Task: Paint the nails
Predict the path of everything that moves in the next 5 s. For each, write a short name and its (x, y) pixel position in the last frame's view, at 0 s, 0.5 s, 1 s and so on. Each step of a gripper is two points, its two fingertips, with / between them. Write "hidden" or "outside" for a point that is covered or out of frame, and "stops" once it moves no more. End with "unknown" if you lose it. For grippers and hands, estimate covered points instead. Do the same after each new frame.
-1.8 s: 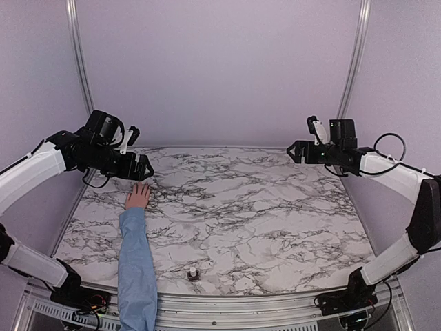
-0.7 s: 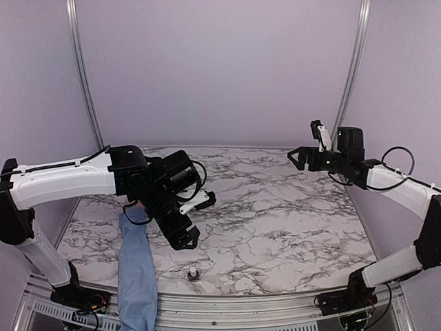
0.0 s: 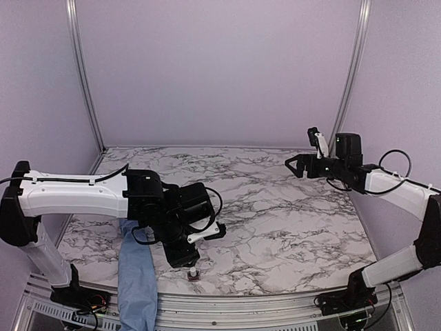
nail polish bottle with white cap: (194, 274) (194, 274) (194, 274) (194, 274) (195, 273) (200, 256) (195, 232) (193, 220) (200, 217) (210, 216) (211, 218)
robot's left gripper: (186, 249)/(192, 266) (190, 261)/(193, 274) (192, 266)/(194, 276) (191, 269)/(193, 277) (192, 271)/(193, 275) (198, 253)/(199, 257) (192, 227)/(194, 231) (185, 213)/(186, 217) (197, 207)/(198, 211) (203, 210)/(204, 214) (204, 213)/(205, 217)
robot's right gripper: (285, 163)/(303, 162) (285, 169)/(303, 168) (286, 168)/(304, 167) (286, 168)/(304, 167) (287, 168)/(305, 166) (288, 168)/(304, 165) (272, 172)/(282, 158) (269, 162)/(275, 147) (248, 213)/(249, 188) (219, 237)/(218, 218) (210, 231)/(209, 221)

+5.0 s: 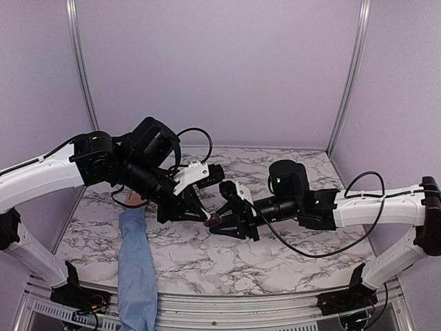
nail polish bottle with white cap: (211, 219) (211, 220) (211, 221) (212, 221) (210, 218) (217, 207) (226, 195) (234, 185) (232, 185) (231, 180) (230, 172)
robot's left gripper: (204, 214)/(205, 218) (204, 214)/(205, 219) (205, 216)/(205, 220) (205, 218)/(206, 223) (195, 191)/(202, 210) (168, 145)/(189, 162) (192, 143)/(207, 157) (222, 152)/(225, 167) (228, 156)/(227, 167) (234, 164)/(233, 172) (234, 162)/(234, 165)
robot's right gripper: (210, 231)/(209, 221) (210, 230)/(210, 223) (210, 231)/(209, 223) (209, 231)/(208, 224) (208, 227)/(207, 221) (215, 203)/(216, 196) (231, 189)/(232, 183) (231, 195)/(231, 189) (228, 195)/(228, 189) (227, 190)/(226, 184) (226, 186)/(226, 180)

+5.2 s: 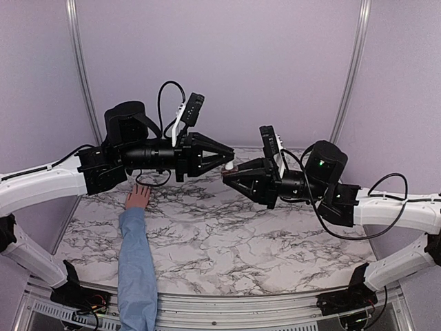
nail polish bottle with white cap: (229, 167) (225, 153) (224, 147) (225, 148) (221, 144) (218, 156) (216, 168) (216, 158) (217, 147) hidden hidden
robot's left gripper: (232, 153)/(233, 156) (226, 140)/(228, 142) (223, 134)/(227, 135) (218, 137)/(228, 139) (199, 126)/(208, 134) (212, 149)/(211, 159) (221, 152)/(219, 159) (221, 147)/(221, 150) (218, 137)/(221, 139) (214, 130)/(218, 131) (207, 127)/(212, 127)
robot's right gripper: (225, 177)/(225, 172) (220, 161)/(222, 157) (219, 152)/(224, 149) (218, 153)/(224, 149) (215, 153)/(219, 149) (213, 173)/(213, 167) (211, 179)/(210, 173) (212, 170)/(211, 165) (212, 156)/(215, 151) (210, 145)/(215, 142) (205, 141)/(211, 138)

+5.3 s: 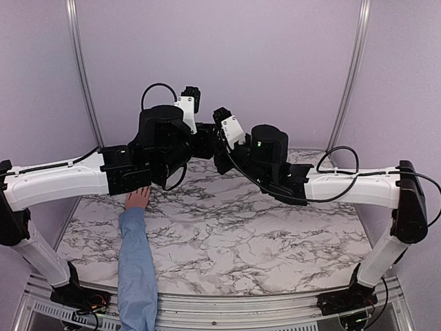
nail polish bottle with white cap: hidden (229, 135) (225, 152) (226, 157) (226, 158) (225, 153) (229, 141) (226, 141) (221, 142) (223, 142) (222, 148)
robot's left gripper: (202, 126)/(217, 127) (175, 116)/(191, 119) (210, 125)/(213, 137) (225, 137)/(224, 148) (225, 144)/(225, 152) (225, 142)/(226, 145) (228, 130)/(230, 132) (223, 130)/(226, 132) (216, 134)/(220, 134) (212, 135)/(222, 137) (178, 108)/(195, 115)
robot's right gripper: (207, 141)/(213, 138) (222, 143)/(227, 139) (220, 165)/(220, 159) (220, 171)/(220, 165) (220, 172)/(220, 167) (220, 165)/(220, 160) (223, 149)/(226, 145) (221, 147)/(225, 144) (215, 148)/(221, 145) (216, 149)/(221, 145) (216, 158)/(220, 153)

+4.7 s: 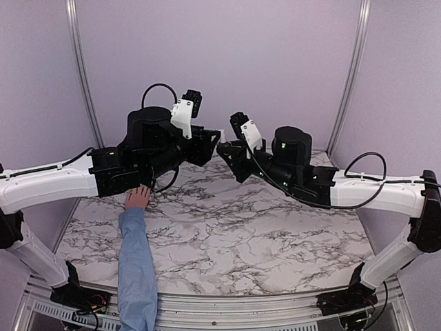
nail polish bottle with white cap: (223, 142) (221, 152) (219, 158) (219, 162) (218, 161) (216, 151) (216, 141) hidden hidden hidden (210, 138)
robot's left gripper: (202, 129)/(219, 134) (181, 109)/(191, 122) (215, 131)/(211, 146) (222, 145)/(217, 157) (222, 150)/(221, 154) (216, 138)/(217, 141) (217, 130)/(220, 131) (209, 126)/(213, 126) (206, 124)/(211, 124) (195, 118)/(209, 120) (171, 113)/(186, 121)
robot's right gripper: (218, 150)/(223, 146) (216, 160)/(218, 154) (215, 182)/(213, 176) (217, 181)/(214, 175) (214, 175)/(211, 170) (209, 160)/(209, 155) (211, 149)/(215, 145) (205, 143)/(210, 140) (205, 141)/(211, 137) (206, 140)/(212, 136) (207, 145)/(210, 141)

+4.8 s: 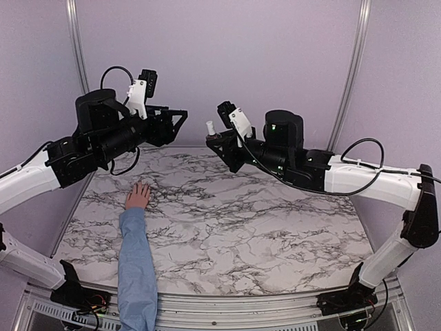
nail polish bottle with white cap: (212, 134) (206, 146) (205, 153) (205, 156) (205, 152) (205, 138) (201, 137) hidden hidden (209, 135) (207, 141)
robot's left gripper: (168, 111)/(187, 114) (184, 121)/(189, 135) (198, 134)/(195, 148) (203, 138)/(201, 148) (209, 139)/(208, 143) (206, 124)/(208, 126) (198, 125)/(202, 126) (194, 124)/(199, 124) (186, 123)/(203, 122) (151, 107)/(174, 107) (187, 125)/(197, 139)
robot's right gripper: (208, 142)/(213, 138) (202, 157)/(203, 151) (202, 167)/(200, 161) (201, 170)/(199, 164) (201, 167)/(199, 162) (200, 148)/(202, 143) (195, 145)/(199, 141) (193, 142)/(199, 138) (196, 139)/(202, 135) (206, 141)/(211, 137) (201, 156)/(203, 151)

